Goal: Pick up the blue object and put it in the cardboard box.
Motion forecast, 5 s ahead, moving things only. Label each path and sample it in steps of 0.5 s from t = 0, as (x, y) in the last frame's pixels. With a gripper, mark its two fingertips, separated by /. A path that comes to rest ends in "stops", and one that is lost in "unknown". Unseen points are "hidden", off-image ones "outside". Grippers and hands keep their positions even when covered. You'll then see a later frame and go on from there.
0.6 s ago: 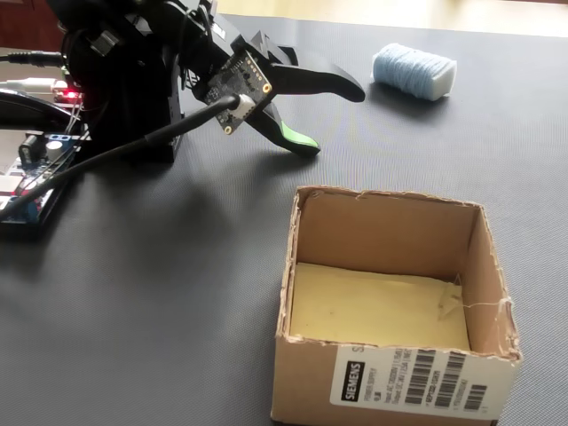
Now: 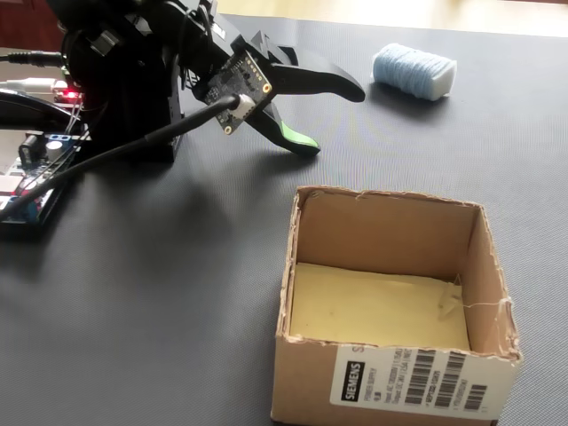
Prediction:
black gripper with green pads: (362, 99)/(318, 151) (362, 99)/(318, 151) (362, 99)/(318, 151) (362, 99)/(318, 151) (361, 95)/(317, 148) (354, 77)/(316, 134) (333, 47)/(306, 107) (364, 33)/(332, 90) (406, 24)/(368, 74) (429, 40)/(384, 82) (427, 56)/(386, 92)

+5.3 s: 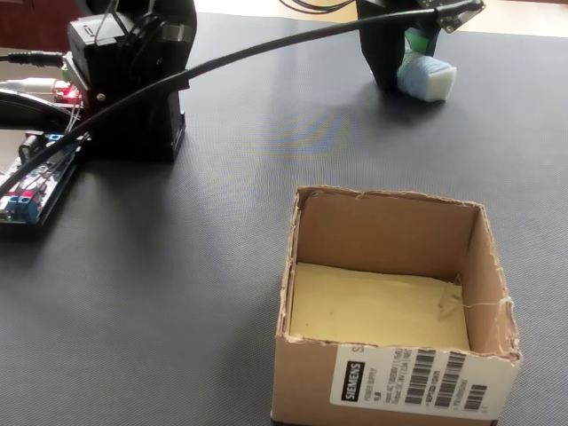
light blue yarn spool: (415, 73) (405, 75) (408, 64) (411, 52) (405, 106) (397, 176) (416, 221) (424, 256) (419, 288) (414, 321) (413, 328)
black gripper with green pads: (426, 62)/(390, 91) (412, 62)/(382, 89) (425, 48)/(386, 78) (438, 33)/(389, 68) (440, 92)/(384, 116) (438, 169)/(377, 180) (446, 170)/(385, 198) (435, 148)/(379, 189) (408, 121)/(360, 169) (382, 95)/(340, 149) (366, 101)/(323, 152)

